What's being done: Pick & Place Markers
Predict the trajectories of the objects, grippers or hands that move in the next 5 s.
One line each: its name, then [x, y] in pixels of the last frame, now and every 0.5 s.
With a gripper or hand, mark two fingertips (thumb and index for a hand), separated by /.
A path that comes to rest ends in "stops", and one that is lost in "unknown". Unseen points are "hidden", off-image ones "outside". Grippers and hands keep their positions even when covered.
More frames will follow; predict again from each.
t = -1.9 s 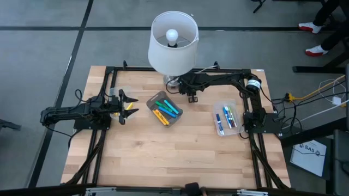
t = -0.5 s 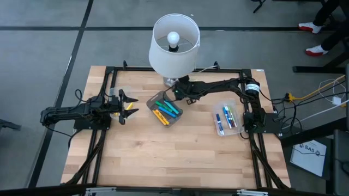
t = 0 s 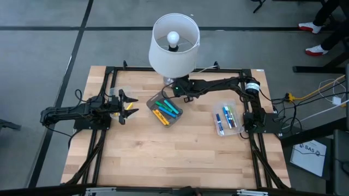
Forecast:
human hand: outside outside outside outside outside [219, 195]/[222, 189] [217, 192]/[220, 187] [214, 187]/[219, 183] [218, 184]/[221, 180] [213, 185]/[217, 182] outside
robot's right gripper: [183, 85]/[183, 81] [183, 84]/[183, 84] [190, 85]/[190, 84] [195, 89]/[195, 89] [198, 84]/[198, 83] [195, 85]/[196, 81] [195, 87]/[196, 81] [193, 84]/[194, 78] [195, 83]/[196, 77] [193, 88]/[195, 83] [193, 90]/[193, 87]

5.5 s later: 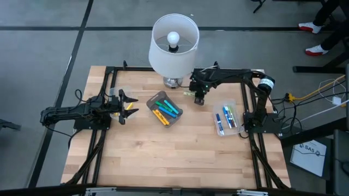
pale yellow highlighter: [192, 94] [193, 103] [192, 103] [191, 102] [187, 101] [174, 99] [168, 101] [163, 103] [161, 112] stops
robot's right gripper: [196, 99]/[197, 97] [198, 108]/[198, 107] [199, 110]/[199, 109] [200, 110]/[201, 108] [191, 108]/[192, 106] [178, 105]/[179, 103] [169, 107]/[170, 104] [166, 107]/[167, 106] [164, 111]/[166, 108] [165, 111]/[167, 108] [165, 109]/[167, 106]

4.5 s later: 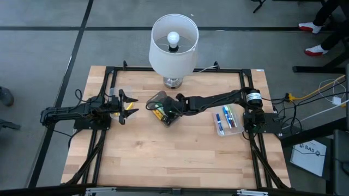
robot's right gripper: [165, 111]/[167, 108] [165, 109]/[167, 106] [165, 122]/[166, 118] [180, 132]/[180, 127] [201, 133]/[200, 128] [212, 126]/[210, 121] [218, 121]/[218, 116] [219, 115]/[219, 111] [219, 111]/[219, 107] stops

